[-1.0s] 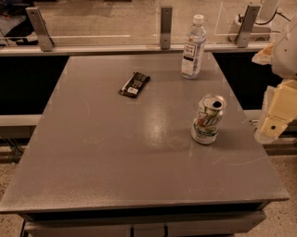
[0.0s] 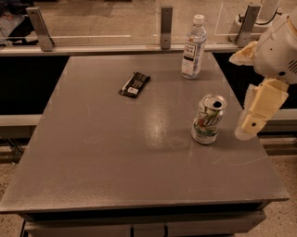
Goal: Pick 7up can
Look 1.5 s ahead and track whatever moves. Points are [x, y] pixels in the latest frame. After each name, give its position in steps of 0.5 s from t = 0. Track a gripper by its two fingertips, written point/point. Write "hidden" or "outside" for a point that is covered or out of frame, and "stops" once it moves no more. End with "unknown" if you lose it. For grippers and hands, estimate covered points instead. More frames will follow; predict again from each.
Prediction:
robot gripper with yellow fingers: [241, 136]/[230, 60] [224, 139]/[216, 68] [219, 140]/[217, 76] [216, 133]/[216, 97]

